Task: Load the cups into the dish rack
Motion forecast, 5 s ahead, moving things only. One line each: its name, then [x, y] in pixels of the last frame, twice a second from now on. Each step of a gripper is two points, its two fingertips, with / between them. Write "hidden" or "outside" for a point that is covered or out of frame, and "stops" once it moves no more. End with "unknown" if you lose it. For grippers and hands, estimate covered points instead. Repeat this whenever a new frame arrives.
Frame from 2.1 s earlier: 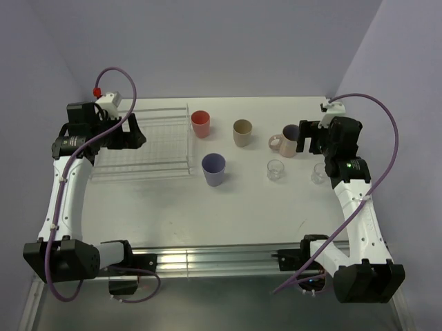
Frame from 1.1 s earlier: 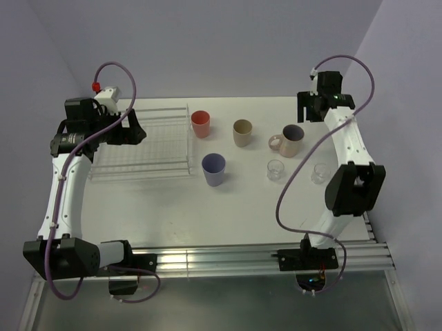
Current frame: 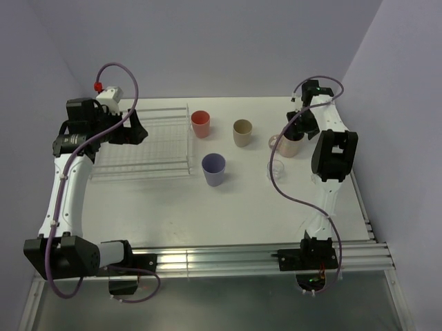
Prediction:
pink glossy mug: [288, 141] [288, 141] [292, 114] [279, 86] [225, 118] [220, 128] [214, 136] [209, 141] [205, 140] [202, 137] [191, 129]
robot's left gripper: [124, 131]/[147, 133] [125, 131]/[147, 133] [126, 122]/[148, 122] [163, 117]/[167, 117] [194, 145]/[190, 146] [196, 154]/[189, 156] [199, 154]/[194, 157] [199, 155]/[195, 158] [200, 159]/[198, 161] [199, 157]/[197, 158] [188, 147]/[186, 147]
robot's right gripper: [295, 142]/[309, 139] [298, 143]/[301, 142] [304, 116]/[307, 116] [298, 77]/[301, 76] [233, 101]/[236, 98] [228, 109]/[230, 106] [221, 118]/[223, 114] [214, 123]/[216, 119] [211, 122]/[213, 119] [210, 122]/[212, 118] [205, 126]/[224, 99]

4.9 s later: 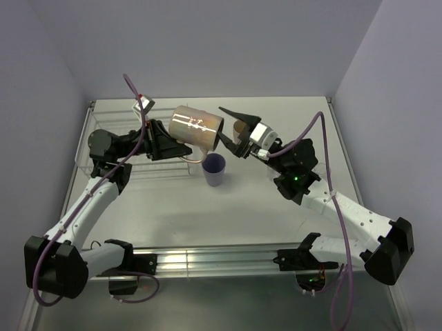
pink glossy mug: [196, 130] [177, 124] [120, 92] [90, 100] [94, 109] [98, 116] [103, 121] stops
robot's left gripper: [191, 149]/[190, 150] [169, 137]/[168, 137] [120, 108]/[121, 106] [84, 108]/[89, 106] [90, 119]/[95, 117] [93, 126]/[98, 124] [98, 131]/[103, 129] [98, 130]/[103, 129] [99, 132]/[104, 130] [89, 131]/[106, 127] [89, 106]/[115, 108]
robot's right gripper: [207, 124]/[218, 107] [211, 123]/[233, 97] [216, 122]/[238, 97] [220, 128]/[241, 106] [229, 126]/[251, 107] [231, 127]/[253, 108] [231, 128]/[251, 110] [228, 131]/[248, 112] [228, 130]/[247, 111] [228, 126]/[248, 107] [240, 121]/[258, 105]

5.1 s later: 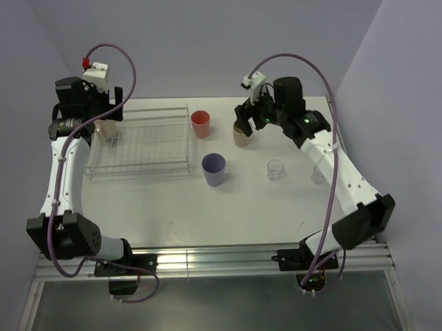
purple plastic cup: [213, 170] [213, 170] [214, 167] [218, 153] [219, 138] [213, 127] [208, 118] [209, 124] [205, 124] stops
robot's left gripper: [95, 101]/[122, 106] [116, 118]/[140, 124] [118, 121]/[141, 126] [141, 125]/[158, 133] [176, 127]/[176, 130] [186, 138]/[181, 138] [192, 139]/[187, 138] [187, 137]/[183, 136] [193, 139]/[190, 139] stops
robot's right gripper: [234, 125]/[249, 109] [216, 169]/[228, 158] [220, 169]/[227, 163] [227, 147]/[228, 147] [223, 140]/[222, 140] [214, 129]/[214, 129] [208, 123]/[207, 123] [209, 128]/[208, 129] [205, 129]/[205, 129] stops

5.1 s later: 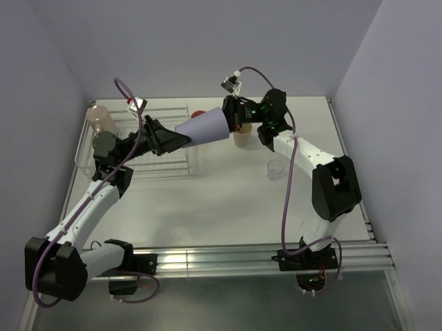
purple plastic cup: [203, 128] [201, 127] [177, 132] [134, 120] [114, 124] [106, 138] [101, 147] stops
robot's left gripper: [192, 138]/[190, 137] [191, 137]/[190, 136] [168, 142]/[171, 140] [116, 121]/[130, 119] [93, 117]/[111, 119] [88, 139]/[106, 141] [86, 146]/[104, 148] [85, 147]/[102, 149] [85, 147]/[102, 149] [82, 142]/[104, 145] [76, 130]/[100, 133]
robot's right gripper: [204, 132]/[204, 132] [204, 132]/[202, 135] [219, 121]/[222, 124] [228, 116]/[234, 118] [229, 120]/[235, 122] [229, 123]/[236, 124] [230, 125]/[236, 125] [230, 126]/[236, 126] [230, 126]/[236, 127] [230, 127]/[236, 127] [230, 130]/[238, 130]

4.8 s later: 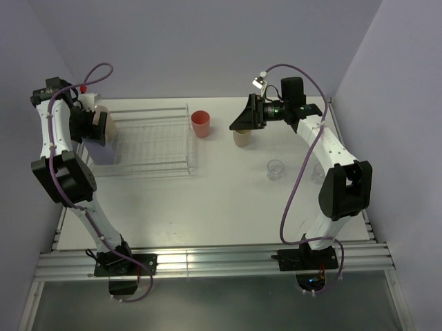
beige cup: [242, 132] [242, 132] [242, 132] [242, 133] [242, 134] [241, 101] [225, 101] [206, 106] [199, 108] [194, 111] [192, 113]
robot's left gripper: [82, 142]/[105, 144] [63, 110]/[93, 117] [129, 123]/[149, 129] [139, 124]/[157, 128] [142, 128]/[159, 131] [156, 136]/[167, 139] [162, 115]/[163, 107] [175, 114]/[173, 104] [181, 113]/[178, 105] [184, 113]/[181, 106] [184, 113]/[182, 107]
robot's right gripper: [230, 127]/[236, 128] [237, 130]/[250, 125] [240, 129]/[248, 116] [241, 141]/[246, 129] [241, 142]/[241, 142] [239, 106]/[239, 106] [233, 97]/[233, 97] [215, 101]/[215, 101] [207, 103]/[207, 104] [202, 107]/[202, 108] [200, 110]/[199, 110]

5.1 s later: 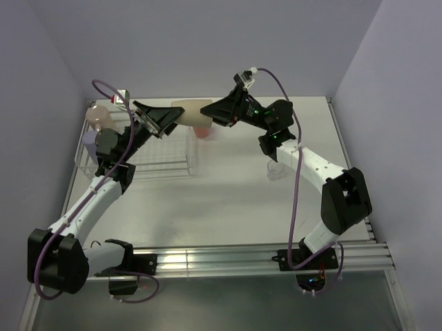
beige cup: [192, 113] [165, 116] [129, 112] [127, 118] [127, 118] [128, 121] stops
robot's left gripper: [184, 113]/[182, 107] [154, 122]/[158, 117] [114, 110]/[132, 106] [118, 114]/[136, 112] [116, 114]/[132, 111] [117, 119]/[133, 116] [117, 118]/[133, 115] [112, 112]/[134, 108] [87, 74]/[116, 74] [104, 107]/[129, 107] [105, 113]/[131, 113]
robot's right gripper: [200, 110]/[199, 112] [212, 106]/[210, 114] [223, 109]/[229, 111] [225, 111]/[232, 112] [226, 111]/[233, 112] [226, 111]/[232, 114] [225, 110]/[232, 112] [225, 109]/[232, 110] [218, 91]/[233, 86] [208, 113]/[223, 110] [206, 110]/[220, 110]

